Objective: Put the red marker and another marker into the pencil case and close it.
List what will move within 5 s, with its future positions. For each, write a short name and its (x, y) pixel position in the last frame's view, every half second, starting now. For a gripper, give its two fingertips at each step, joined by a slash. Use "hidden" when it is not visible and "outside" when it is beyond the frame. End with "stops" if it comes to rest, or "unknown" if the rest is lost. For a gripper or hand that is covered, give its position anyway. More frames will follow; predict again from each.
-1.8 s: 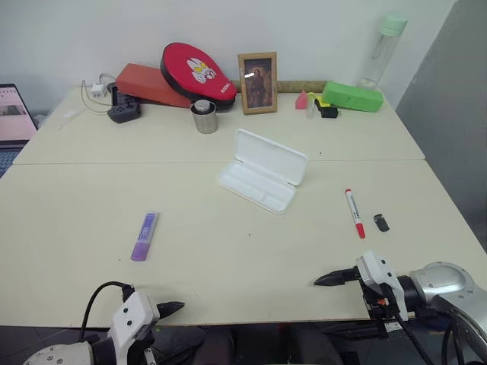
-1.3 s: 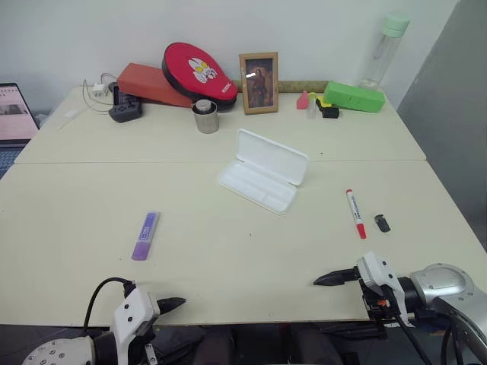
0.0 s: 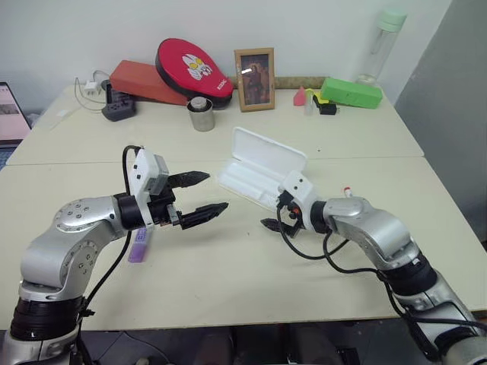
white plastic pencil case: (263, 171) (259, 172) (256, 172) (253, 176) (245, 194) (236, 215) (236, 218) stops
red and white marker: (355, 214) (355, 214) (355, 214) (355, 214) (355, 214) (355, 214) (355, 214) (355, 214) (355, 214) (352, 213) (323, 209)
left gripper: (210, 176)/(229, 204) (211, 170)/(232, 198) (212, 171)/(233, 199) (212, 171)/(233, 199) (201, 187)/(221, 218) (186, 208)/(205, 242) (194, 206)/(213, 241) (220, 201)/(236, 237) (255, 196)/(268, 234) (264, 193)/(275, 231) (239, 200)/(254, 236)
right gripper: (278, 197)/(260, 221) (276, 194)/(261, 215) (272, 195)/(261, 214) (268, 200)/(261, 219) (268, 216)/(263, 234) (270, 235)/(266, 252) (263, 237)/(264, 255) (298, 213)/(286, 231) (358, 192)/(327, 198) (357, 205)/(338, 210) (322, 204)/(315, 210)

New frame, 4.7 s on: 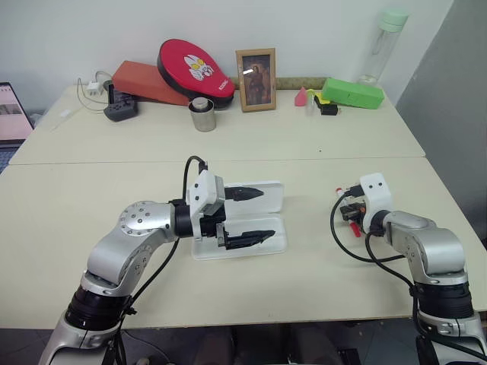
red and white marker: (348, 212) (306, 207) (242, 223) stops
purple highlighter marker: hidden (142, 237) (142, 237) (142, 237) (142, 237) (142, 237) (142, 237) (140, 235) (179, 233) (209, 240) (216, 243)
left gripper: (264, 193)/(275, 232) (222, 205)/(240, 238) (170, 230)/(194, 259) (160, 226)/(188, 248) (150, 222)/(182, 237) (125, 236)/(159, 236) (124, 241)/(155, 240) (129, 240)/(149, 239) (173, 232)/(183, 244) (206, 235)/(209, 251) (214, 236)/(216, 254)
right gripper: (351, 207)/(340, 209) (302, 202)/(298, 211) (235, 217)/(235, 226) (232, 212)/(234, 237) (229, 207)/(232, 247) (247, 199)/(246, 239) (253, 193)/(250, 233) (255, 190)/(252, 231) (279, 198)/(278, 240) (294, 200)/(288, 241) (299, 201)/(290, 241)

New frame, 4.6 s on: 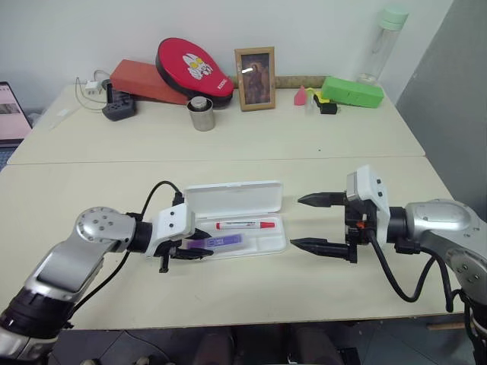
small black eraser: hidden hidden hidden hidden (381, 223) (381, 223) (380, 222) (311, 216) (281, 231) (270, 241) (266, 244)
left gripper: (212, 236)/(214, 252) (214, 236)/(216, 254) (217, 236)/(219, 256) (221, 230)/(223, 265) (279, 187)/(290, 224) (310, 179)/(324, 217) (314, 176)/(328, 215) (272, 195)/(285, 232) (238, 205)/(252, 240) (228, 206)/(242, 242) (231, 206)/(247, 241)
right gripper: (297, 200)/(289, 241) (300, 201)/(290, 241) (302, 203)/(292, 242) (304, 203)/(293, 242) (394, 202)/(360, 211) (395, 217)/(365, 227) (384, 219)/(373, 223) (309, 213)/(308, 220) (279, 227)/(278, 235) (270, 233)/(268, 245) (266, 227)/(266, 252)

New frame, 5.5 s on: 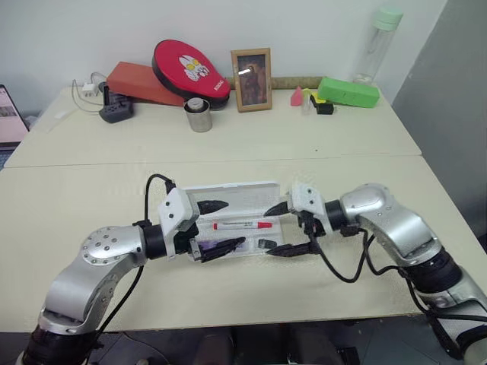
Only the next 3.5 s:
white plastic pencil case: (236, 220) (231, 221) (231, 221) (232, 222) (231, 237) stops
left gripper: (229, 204)/(246, 239) (164, 175)/(193, 201) (156, 178)/(186, 202) (157, 181)/(187, 204) (176, 215)/(195, 249) (178, 209)/(198, 242) (156, 185)/(183, 205) (150, 182)/(178, 196)
right gripper: (263, 215)/(265, 252) (256, 138)/(248, 162) (247, 157)/(246, 163) (246, 177)/(245, 181) (250, 215)/(250, 219) (249, 224)/(249, 227) (288, 182)/(284, 189) (312, 169)/(297, 187)

